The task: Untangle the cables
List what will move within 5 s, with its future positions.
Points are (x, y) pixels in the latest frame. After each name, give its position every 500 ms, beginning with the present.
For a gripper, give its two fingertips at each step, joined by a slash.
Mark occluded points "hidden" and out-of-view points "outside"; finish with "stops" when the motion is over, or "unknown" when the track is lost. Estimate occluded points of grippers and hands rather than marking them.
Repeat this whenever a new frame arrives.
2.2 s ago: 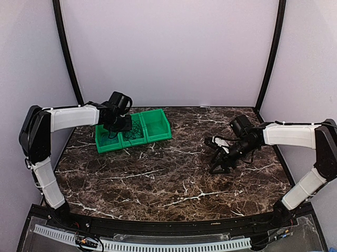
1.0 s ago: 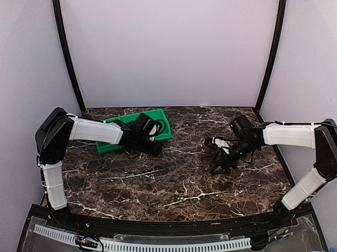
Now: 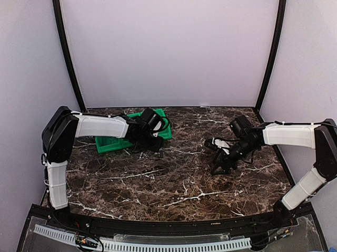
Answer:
robot's left gripper: (158, 147)/(158, 147) (148, 111)/(148, 111) (137, 92)/(137, 92) (137, 107)/(137, 107) (134, 122)/(135, 122) (133, 129)/(133, 129) (123, 114)/(132, 114) (126, 137)/(135, 138) (126, 139)/(134, 139) (116, 132)/(127, 131) (118, 135)/(122, 134)

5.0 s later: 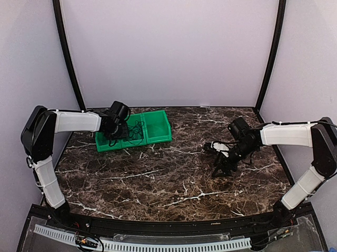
green three-compartment bin: (133, 131) (126, 144) (126, 150) stops
coiled black cable: (133, 132) (125, 146) (125, 152) stops
thin blue cable: (109, 138) (100, 153) hidden hidden hidden hidden hidden hidden hidden hidden hidden
short dark cable: (215, 164) (215, 164) (215, 164) (215, 164) (215, 164) (215, 163) (218, 159) (222, 144) (228, 116) (224, 125) (224, 126)
robot's left gripper: (118, 135)/(122, 134) (110, 149)/(115, 148) (105, 164)/(117, 161) (144, 160)/(157, 163) (180, 169)/(191, 175) (182, 160)/(199, 168) (203, 143)/(217, 154) (219, 150)/(225, 155) (215, 156)/(219, 160) (209, 159)/(216, 166) (221, 149)/(225, 153)
robot's right gripper: (213, 176)/(215, 165) (212, 174)/(214, 163) (214, 151)/(219, 141) (222, 155)/(227, 147) (226, 156)/(229, 151) (228, 153)/(228, 153) (226, 142)/(226, 142) (230, 121)/(230, 120) (241, 80)/(241, 80) (234, 96)/(234, 96) (236, 94)/(235, 93)

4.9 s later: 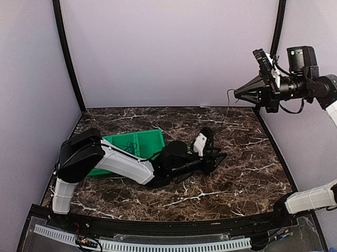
short dark cable: (225, 122) (215, 160) (207, 159) (212, 165) (213, 166) (220, 153) (219, 154) (219, 156) (208, 147) (193, 125) (172, 123)
robot's left gripper: (220, 150)/(225, 154) (213, 155)/(213, 155) (200, 143)/(201, 144) (199, 154)/(205, 157) (199, 155)/(206, 159) (205, 150)/(215, 157) (215, 144)/(225, 151) (214, 138)/(221, 141) (207, 134)/(207, 134) (187, 104)/(187, 104) (168, 99)/(168, 99)
robot's right gripper: (235, 94)/(235, 94) (227, 116)/(228, 105) (222, 149)/(226, 138) (229, 171)/(234, 160) (231, 170)/(231, 170) (228, 135)/(228, 134) (225, 136)/(225, 136) (225, 140)/(225, 140) (222, 147)/(222, 138) (222, 148)/(225, 131) (216, 166)/(220, 151)

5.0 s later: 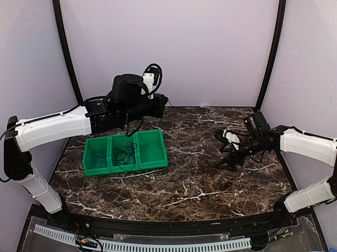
short dark cable: (171, 123) (159, 125) (158, 132) (157, 141) (156, 147) (155, 150) hidden hidden hidden hidden hidden
long dark cable: (206, 169) (206, 169) (206, 169) (206, 169) (206, 169) (206, 169) (206, 169) (206, 169) (206, 169) (205, 168) (194, 160)
robot's left gripper: (167, 100)/(167, 100) (154, 102)/(154, 102) (151, 100)/(152, 100) (147, 107)/(148, 107) (152, 133)/(153, 134) (149, 141)/(157, 144) (159, 136)/(171, 141) (189, 164)/(198, 169) (195, 167)/(197, 168) (192, 169)/(192, 169) (175, 144)/(175, 144)
robot's right gripper: (216, 167)/(220, 151) (216, 166)/(221, 149) (216, 167)/(222, 150) (216, 167)/(221, 151) (216, 167)/(221, 150) (218, 165)/(225, 149) (219, 165)/(224, 154) (218, 166)/(224, 155) (218, 166)/(223, 155) (205, 164)/(209, 151) (204, 168)/(207, 163)

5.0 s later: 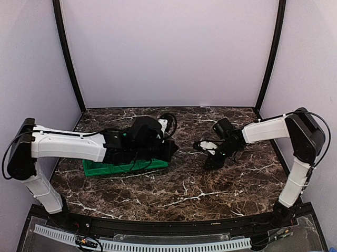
long dark cable: (196, 163) (162, 117) (116, 78) (121, 75) (85, 64) (98, 86) (115, 112) (135, 102) (141, 96) (144, 127) (145, 122)
robot's left gripper: (176, 148)/(176, 148) (129, 80)/(130, 80) (100, 40)/(100, 40) (97, 38)/(98, 38) (58, 20)/(58, 20) (83, 40)/(84, 40) (116, 61)/(117, 61) (129, 52)/(129, 52) (126, 46)/(126, 46) (147, 88)/(147, 88) (151, 78)/(151, 78)
robot's right gripper: (204, 168)/(207, 163) (204, 165)/(206, 161) (215, 157)/(217, 154) (231, 152)/(231, 151) (241, 149)/(242, 148) (236, 147)/(248, 139) (234, 143)/(246, 134) (228, 151)/(236, 141) (224, 155)/(231, 144) stops

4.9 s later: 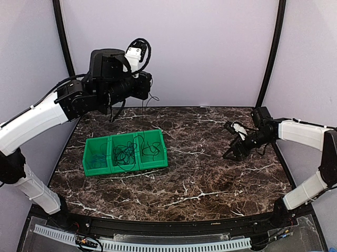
long dark cable: (145, 120) (144, 133) (144, 143) (147, 147) stops
robot's left gripper: (150, 77)/(151, 77) (149, 102)/(150, 103) (143, 119)/(143, 119) (160, 141)/(161, 141) (160, 142)/(160, 142) (139, 129)/(154, 133) (132, 136)/(142, 138) (136, 138)/(140, 139) (139, 138)/(139, 139) (134, 136)/(140, 138) (134, 137)/(140, 138)

